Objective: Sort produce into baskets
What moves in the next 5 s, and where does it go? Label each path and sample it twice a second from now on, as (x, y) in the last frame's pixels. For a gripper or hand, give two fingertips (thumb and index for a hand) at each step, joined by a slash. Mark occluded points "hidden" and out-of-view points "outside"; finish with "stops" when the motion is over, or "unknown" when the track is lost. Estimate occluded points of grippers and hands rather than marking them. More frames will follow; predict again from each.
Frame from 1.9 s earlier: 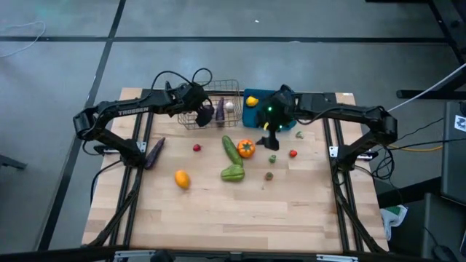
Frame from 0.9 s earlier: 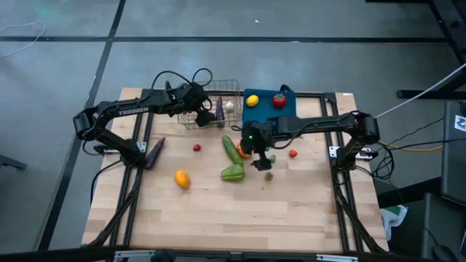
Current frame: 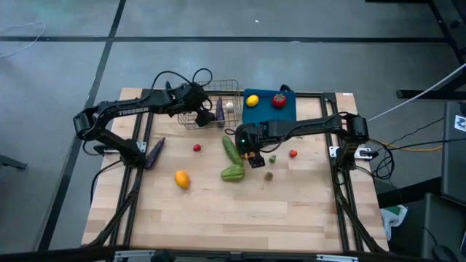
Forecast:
orange tomato: (246, 148) (246, 148) (251, 143) (255, 138) (260, 130) (265, 110) (261, 106) stops
human hand: outside outside outside outside outside (293, 258)/(296, 246) (288, 253)/(291, 239) stops
robot's left gripper: (199, 98)/(208, 110) (199, 98)/(208, 110) (199, 98)/(208, 110) (199, 98)/(208, 110) (199, 98)/(208, 110) (199, 98)/(208, 110) (199, 98)/(208, 110) (199, 97)/(207, 110) (207, 95)/(214, 109) (219, 133)/(223, 148) (226, 163)/(228, 179)
robot's right gripper: (247, 159)/(244, 141) (246, 155)/(243, 137) (247, 155)/(244, 138) (249, 153)/(247, 139) (259, 135)/(258, 120) (266, 113)/(270, 99) (261, 112)/(265, 99) stops

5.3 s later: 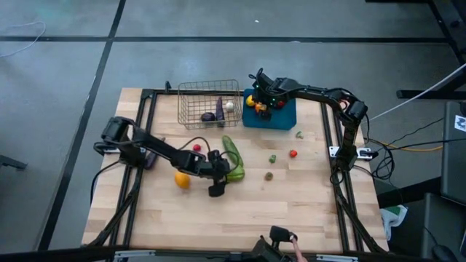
green chayote: (233, 173) (234, 173) (237, 170) (238, 150) (222, 113) (209, 95) (197, 103) (193, 107) stops
human hand: (291, 253)/(293, 237) (305, 258)/(308, 247) outside outside outside outside outside outside outside outside outside
robot's left gripper: (227, 167)/(229, 182) (228, 168)/(229, 178) (232, 171)/(233, 179) (234, 149)/(236, 157) (219, 105)/(223, 112) (204, 96)/(209, 102) (201, 93)/(209, 101) stops
robot's right gripper: (262, 112)/(267, 97) (271, 111)/(276, 95) (277, 130)/(281, 114) (286, 148)/(286, 130) (277, 152)/(279, 135) (257, 153)/(260, 136) (242, 164)/(243, 147) (236, 160)/(243, 146) (235, 160)/(243, 147) (235, 160)/(242, 147) (237, 157)/(241, 150)

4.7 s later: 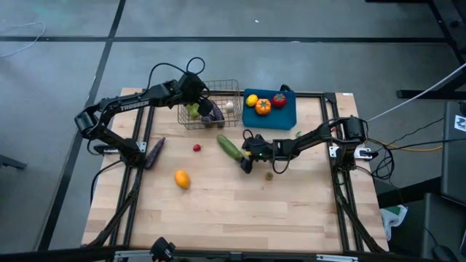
green cucumber: (231, 148) (230, 146) (226, 139) (227, 116) (229, 106) (226, 107) (223, 111) stops
robot's left gripper: (200, 93)/(209, 101) (201, 92)/(209, 102) (202, 87)/(211, 98) (203, 93)/(211, 105) (210, 105)/(216, 118) (209, 120)/(214, 134) (201, 137)/(206, 149) (192, 142)/(199, 153) stops
robot's right gripper: (236, 159)/(242, 148) (238, 156)/(240, 152) (234, 149)/(236, 144) (235, 120)/(238, 115) (236, 115)/(239, 111) (235, 115)/(238, 111) (234, 117)/(240, 109) (233, 117)/(240, 109) (233, 117)/(240, 109) (230, 113)/(236, 104) (251, 121)/(255, 109)

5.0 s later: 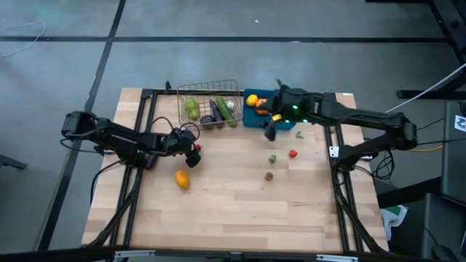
red radish: (197, 148) hidden hidden (217, 138) (216, 114) hidden hidden hidden hidden hidden hidden
robot's left gripper: (194, 140)/(201, 150) (195, 142)/(202, 150) (199, 146)/(201, 150) (216, 140)/(218, 144) (221, 110)/(224, 114) (210, 100)/(214, 106) stops
robot's right gripper: (251, 121)/(255, 109) (276, 144)/(278, 131) (285, 155)/(289, 142) (277, 163)/(281, 152) (275, 166)/(279, 155) (270, 161)/(278, 152) (270, 161)/(280, 155) (268, 162)/(278, 158) (271, 161)/(276, 158) (260, 154)/(263, 152) (241, 118)/(244, 115)

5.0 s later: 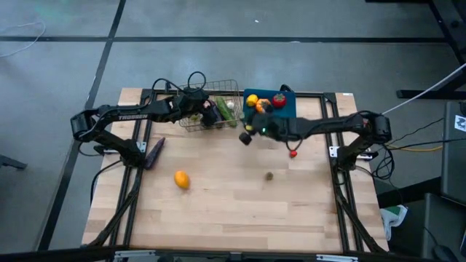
robot's right gripper: (242, 120)/(245, 117) (237, 108)/(239, 105) (233, 113)/(235, 110) (232, 114)/(236, 108) (236, 115)/(241, 107) (276, 128)/(279, 118) (290, 140)/(294, 132) (295, 140)/(301, 133) (296, 140)/(302, 134) (292, 140)/(294, 138) (269, 126)/(271, 124)

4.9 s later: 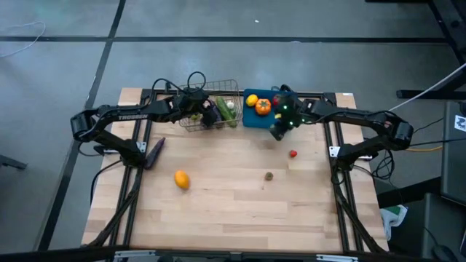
small broccoli floret: hidden (249, 106) (237, 109) (236, 110) (236, 116) (235, 121) stops
robot's left gripper: (208, 99)/(214, 106) (208, 99)/(214, 105) (208, 99)/(214, 106) (208, 99)/(214, 106) (208, 99)/(214, 106) (206, 102)/(212, 110) (190, 142)/(197, 149) (177, 167)/(185, 172) (173, 175)/(183, 179) (173, 180)/(184, 180) (173, 180)/(183, 179)
robot's right gripper: (273, 130)/(276, 127) (246, 107)/(249, 104) (235, 110)/(237, 107) stops

